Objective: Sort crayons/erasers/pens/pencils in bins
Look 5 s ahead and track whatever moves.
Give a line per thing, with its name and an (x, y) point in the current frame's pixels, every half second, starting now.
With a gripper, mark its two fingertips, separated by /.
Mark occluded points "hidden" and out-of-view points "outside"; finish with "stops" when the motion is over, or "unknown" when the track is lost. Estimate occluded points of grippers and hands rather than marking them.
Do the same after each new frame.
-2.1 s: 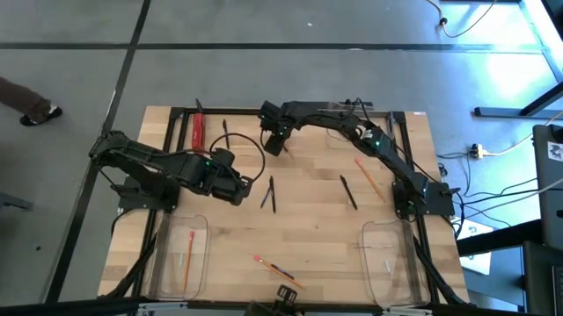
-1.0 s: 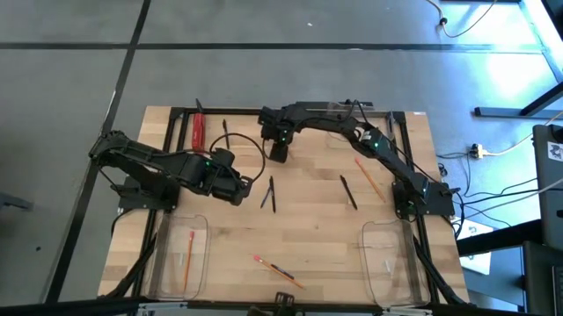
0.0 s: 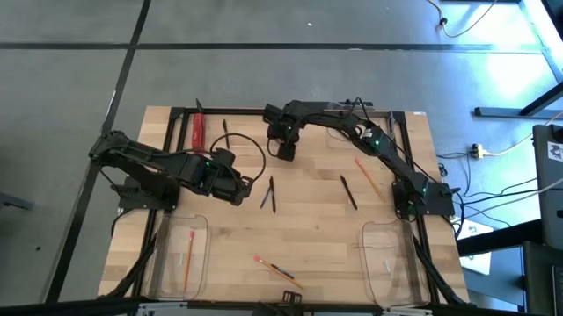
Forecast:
robot's left gripper: (232, 174)/(237, 176) (233, 174)/(238, 176) (233, 174)/(238, 176) (232, 179)/(237, 181) (228, 180)/(233, 181) (227, 180)/(232, 181) (222, 190)/(226, 192) (215, 195)/(220, 197) stops
robot's right gripper: (287, 150)/(289, 145) (291, 150)/(292, 144) (279, 146)/(281, 140) (275, 145)/(277, 138) (287, 143)/(288, 137) (284, 168)/(282, 162) (269, 189)/(264, 184) (264, 202)/(258, 197) (267, 201)/(262, 196) stops

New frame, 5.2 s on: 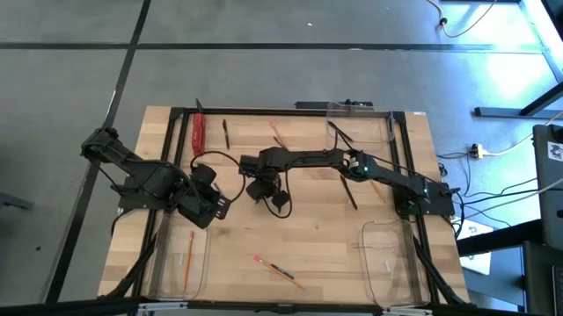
blue crayon: (263, 195) (262, 195) (262, 195) (262, 195) (264, 191) (272, 186) (280, 184) (289, 183) (312, 185) (346, 191) hidden
robot's left gripper: (215, 195)/(219, 198) (215, 195)/(219, 198) (215, 195)/(219, 198) (215, 195)/(219, 198) (215, 194)/(219, 197) (216, 193)/(220, 195) (218, 187)/(222, 190) (219, 186)/(223, 189) (224, 186)/(228, 190) (237, 179)/(240, 184) (263, 186)/(265, 191)
robot's right gripper: (264, 199)/(263, 198) (263, 199)/(262, 198) (262, 198)/(261, 198) (262, 198)/(262, 197) (264, 195)/(264, 194) (271, 185)/(271, 184) (285, 180)/(284, 179) (292, 179)/(292, 178) (306, 183)/(306, 182) (350, 192)/(349, 191) (382, 214)/(382, 213)

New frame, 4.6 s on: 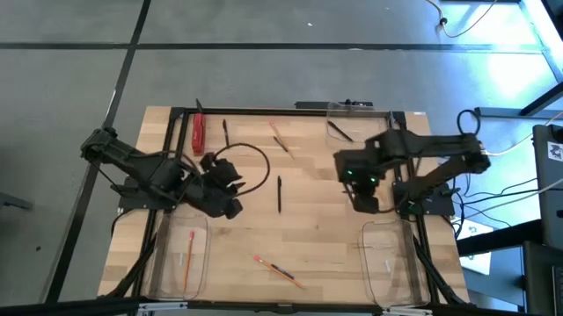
robot's left gripper: (243, 178)/(245, 183) (266, 190)/(267, 196) (268, 202)/(270, 208) (267, 220)/(266, 226) (264, 226)/(264, 232) (264, 225)/(264, 232) (264, 225)/(264, 232) (264, 225)/(264, 232) (264, 225)/(264, 232) (264, 225)/(264, 231) (262, 220)/(262, 226)
robot's right gripper: (357, 194)/(357, 193) (386, 219)/(386, 218) (388, 242)/(388, 241) (378, 246)/(378, 245) (377, 240)/(377, 238) (377, 240)/(377, 238) (377, 241)/(377, 239) (378, 245)/(378, 239) (376, 248)/(375, 242) (374, 253)/(374, 246) (359, 233)/(360, 226)

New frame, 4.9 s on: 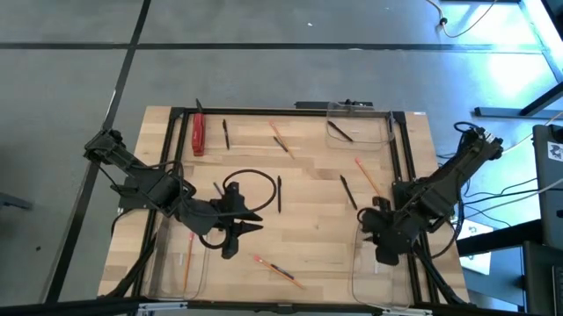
robot's left gripper: (262, 221)/(262, 227) (260, 221)/(261, 227) (246, 214)/(248, 218) (253, 190)/(257, 192) stops
robot's right gripper: (364, 240)/(363, 233) (352, 224)/(353, 217) (348, 218)/(349, 211) (342, 209)/(343, 202) (336, 192)/(338, 186) (344, 180)/(348, 176) (340, 181)/(344, 176) (341, 179)/(348, 172) (345, 186)/(351, 180) (339, 185)/(345, 180) (340, 186)/(345, 180)

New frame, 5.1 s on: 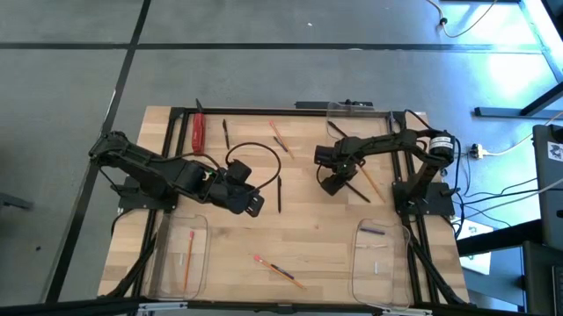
black pen: (356, 190) (354, 192) (352, 189) (353, 178) (354, 153) (352, 131) (351, 120) (351, 126) (344, 128) stops
robot's right gripper: (340, 185)/(345, 181) (341, 184)/(343, 182) (339, 182)/(340, 180) (337, 174)/(339, 172) (337, 150)/(338, 147) (338, 125)/(338, 122) (337, 119)/(338, 116) (337, 125)/(337, 122) (336, 127)/(337, 122) (337, 127)/(339, 120) (330, 134)/(332, 127)

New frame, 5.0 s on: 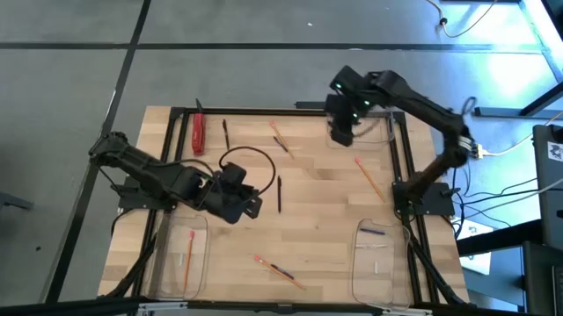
robot's left gripper: (254, 189)/(258, 192) (248, 197)/(252, 199) (245, 200)/(249, 202) (234, 190)/(239, 191) (241, 196)/(245, 197) (243, 199)/(247, 200) stops
robot's right gripper: (330, 134)/(332, 127) (344, 166)/(345, 159) (341, 179)/(343, 172) (335, 186)/(335, 178) (348, 198)/(350, 190) (365, 180)/(370, 174) (357, 170)/(363, 165) (357, 166)/(362, 161) (356, 165)/(361, 160) stops

